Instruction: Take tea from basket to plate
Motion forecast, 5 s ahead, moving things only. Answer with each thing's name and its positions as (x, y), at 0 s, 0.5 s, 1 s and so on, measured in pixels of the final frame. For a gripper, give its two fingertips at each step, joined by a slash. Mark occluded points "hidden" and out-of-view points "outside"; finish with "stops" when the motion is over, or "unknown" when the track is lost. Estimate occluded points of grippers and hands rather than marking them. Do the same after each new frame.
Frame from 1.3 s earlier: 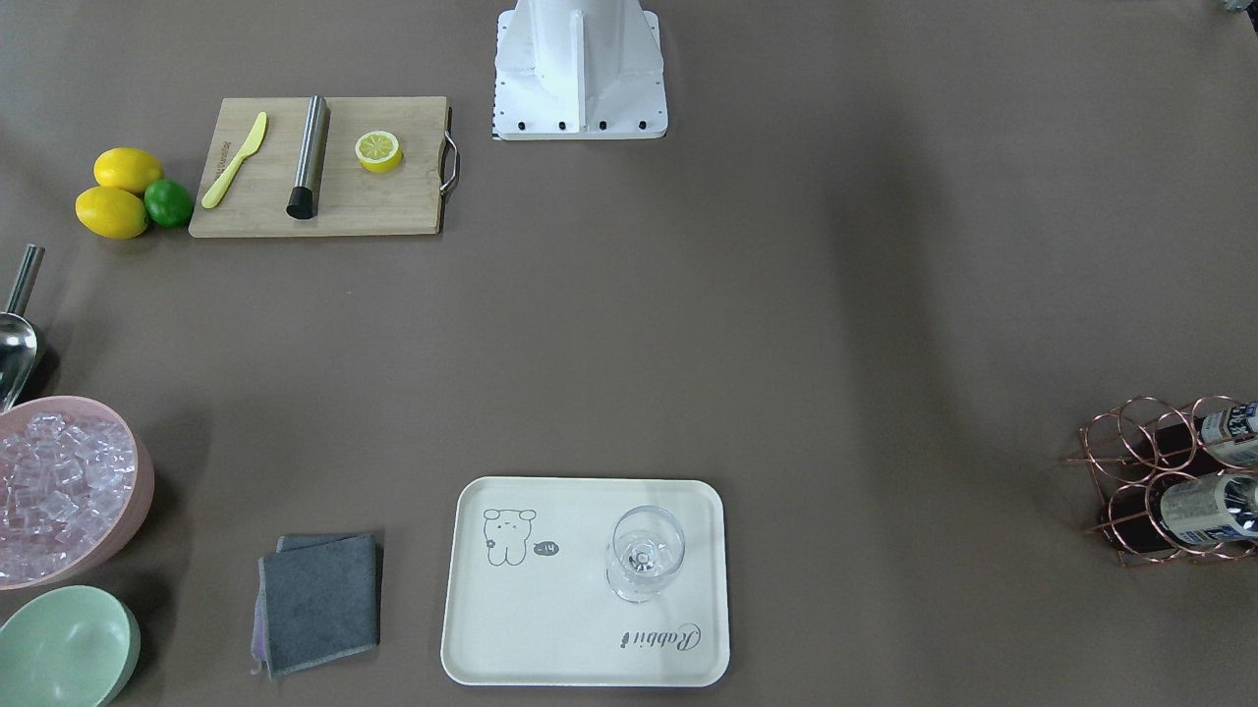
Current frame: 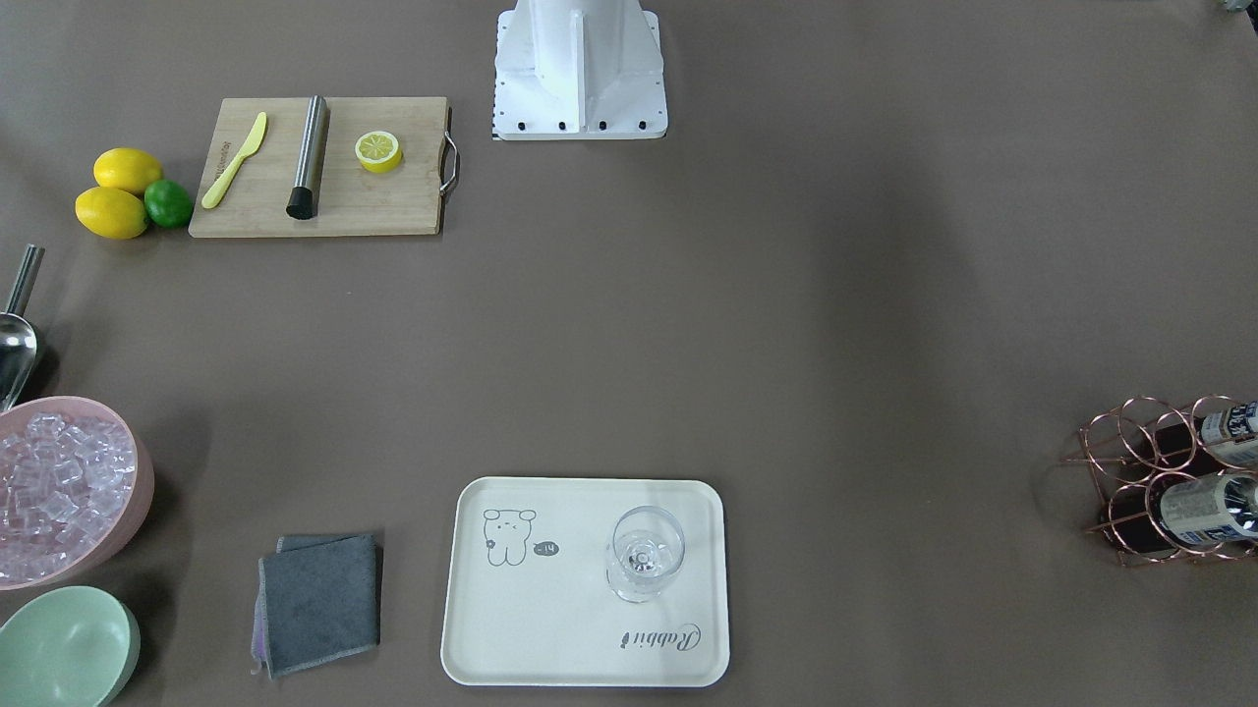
copper wire basket: (1191, 481) (1191, 481) (1191, 481) (1191, 481) (1191, 481) (1191, 480) (1188, 474) (1185, 467) (1169, 447) (1134, 424) (967, 379)
white-capped tea bottle: (1191, 513) (1191, 513) (1191, 513) (1191, 513) (1191, 513) (1191, 511) (1187, 501) (1183, 491) (1166, 477) (1126, 460) (924, 415)
white-capped tea bottle: (1223, 436) (1223, 436) (1223, 436) (1223, 436) (1223, 436) (1222, 435) (1218, 426) (1215, 418) (1203, 400) (1170, 379) (989, 338)
white-capped tea bottle: hidden hidden hidden hidden hidden hidden hidden hidden hidden (1228, 475) (1058, 426)
robot's left gripper: outside outside outside outside outside outside outside outside outside outside (1084, 319)/(1075, 298)

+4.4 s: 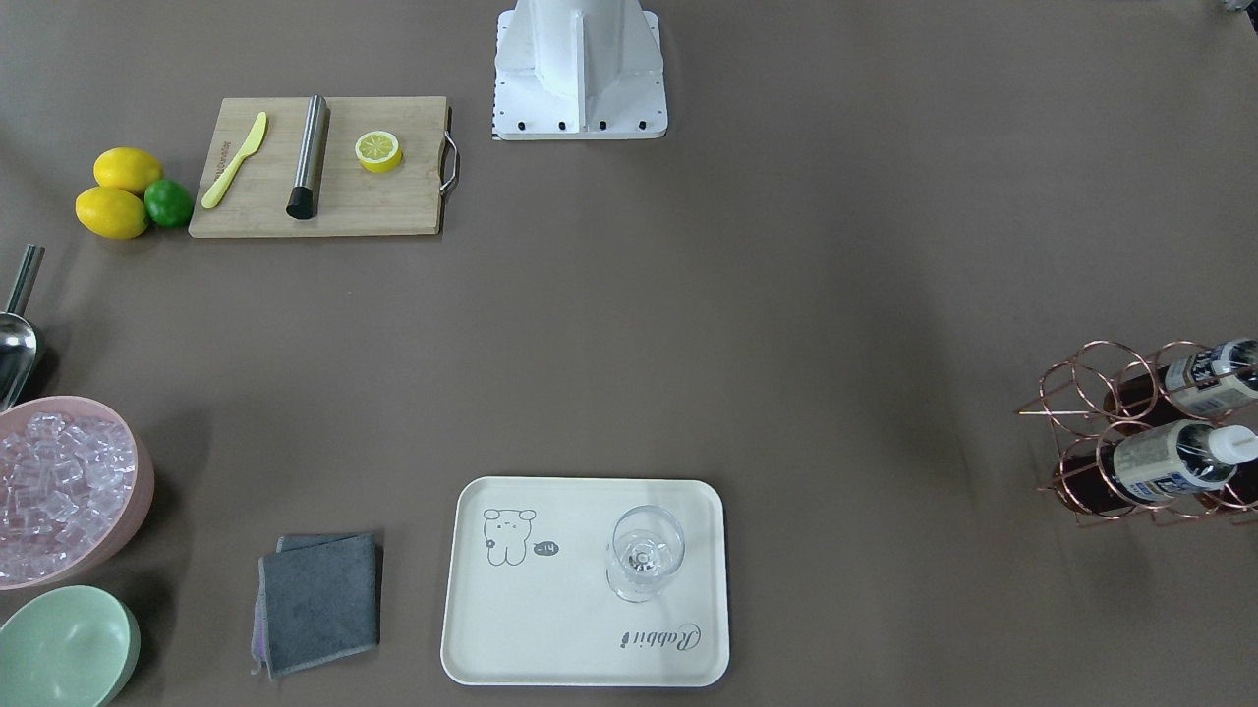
copper wire basket: (1156, 430) (989, 385) (838, 345) (742, 323) (664, 298) (600, 277) stops
white-capped tea bottle: (1152, 465) (950, 421) (769, 380) (671, 356) (592, 329) (527, 306) stops
white-capped tea bottle: (1193, 385) (1012, 343) (850, 305) (751, 288) (673, 264) (607, 243) stops
white-capped tea bottle: (1250, 481) (1080, 432) (927, 388) (826, 370) (744, 340) (676, 314) stops
robot's left gripper: outside (1110, 323)/(1100, 302) (887, 280)/(882, 260) (714, 239)/(713, 221) (632, 211)/(631, 194) (605, 210)/(605, 193) stops
robot's right gripper: outside outside outside outside outside outside outside (35, 267)/outside (253, 261)/(174, 325) (361, 225)/(287, 290) (452, 236)/(382, 297)

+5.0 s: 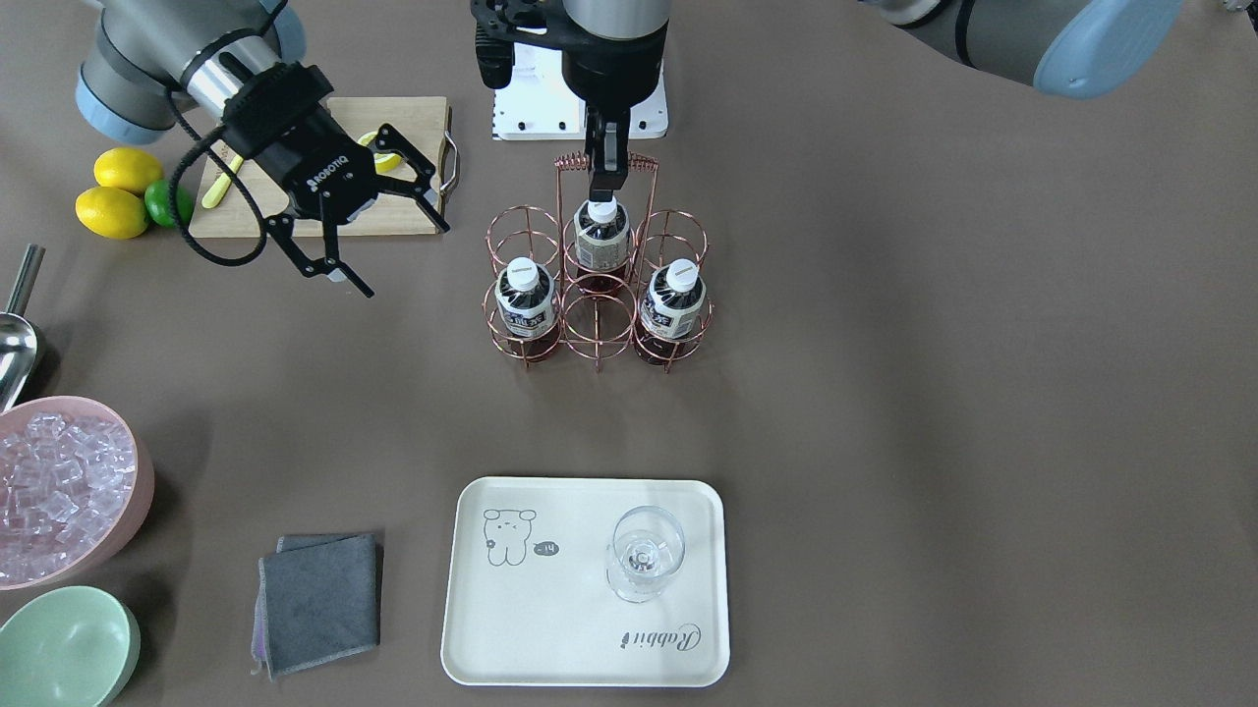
white-capped tea bottle: (525, 304) (525, 304) (530, 309) (535, 314) (533, 305) (533, 303) (533, 310) (530, 313) (521, 310) (501, 308) (462, 329)
robot's right gripper: (447, 234)/(377, 295) (524, 243)/(456, 299) (547, 231)/(483, 286) (565, 238)/(515, 281) (562, 264)/(522, 296) (559, 266)/(514, 301) (556, 264)/(507, 303) (550, 272)/(512, 302) (544, 271)/(518, 291) (515, 263)/(485, 287) (456, 271)/(420, 298)

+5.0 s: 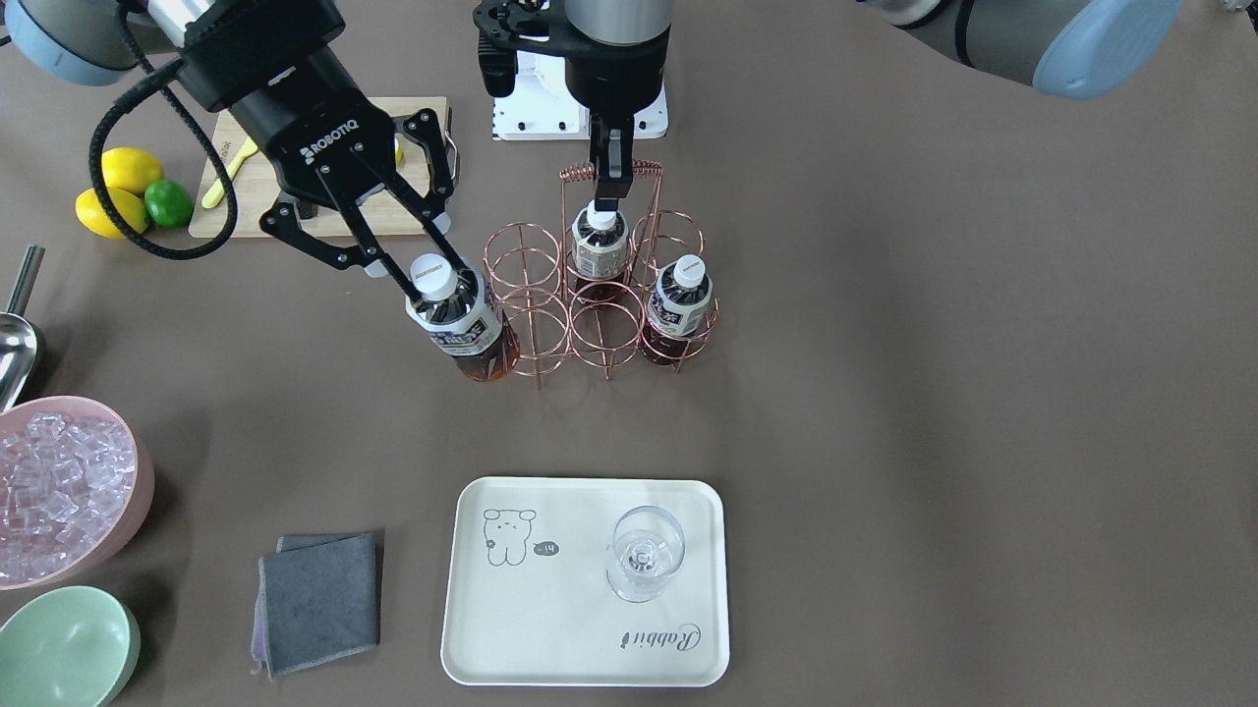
copper wire basket: (600, 283) (600, 283) (590, 283) (580, 283) (618, 283) (719, 312) (878, 372) (1006, 411) (1087, 433) (1144, 451) (1163, 463)
white-capped tea bottle: (462, 320) (456, 488) (475, 528) (496, 557) (502, 561) (506, 556) stops
white-capped tea bottle: (600, 249) (600, 249) (595, 252) (591, 255) (626, 253) (725, 277) (886, 331) (1017, 367) (1104, 387) (1166, 405) (1193, 419)
white-capped tea bottle: (676, 306) (676, 308) (669, 317) (660, 326) (699, 325) (807, 352) (978, 414) (1111, 453) (1181, 473) (1228, 490) (1240, 504)
robot's left gripper: (604, 215)/(604, 199) (604, 215)/(604, 199) (605, 216)/(604, 199) (615, 212)/(614, 195) (671, 214)/(669, 197) (800, 254)/(796, 235) (999, 299)/(990, 278) (1199, 331)/(1185, 309) outside outside outside
robot's right gripper: (460, 267)/(424, 294) (444, 430)/(405, 457) (483, 592)/(444, 619) (507, 559)/(474, 582) (510, 544)/(478, 568) (535, 506)/(449, 569) (548, 444)/(448, 501) (432, 388)/(321, 425) (200, 370)/(69, 376) outside outside

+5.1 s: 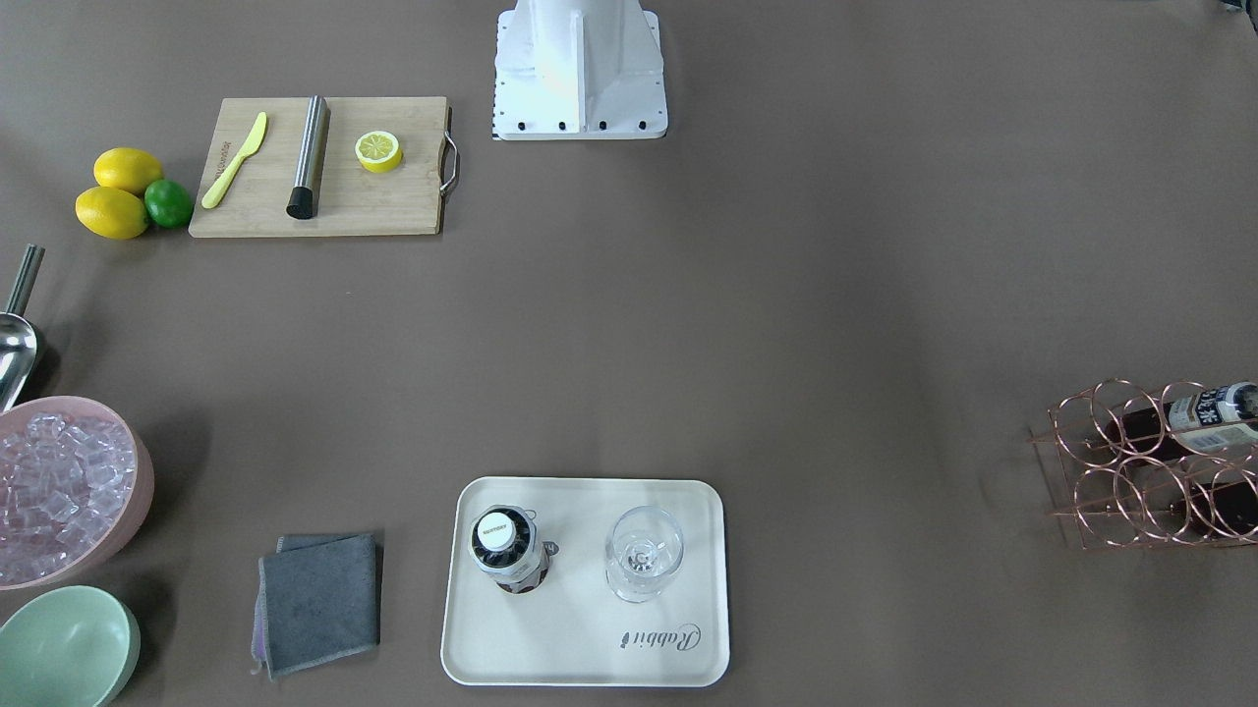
white-capped tea bottle: (1199, 422) (1198, 422) (1197, 422) (1196, 421) (1195, 420) (1186, 415) (1176, 410) stops

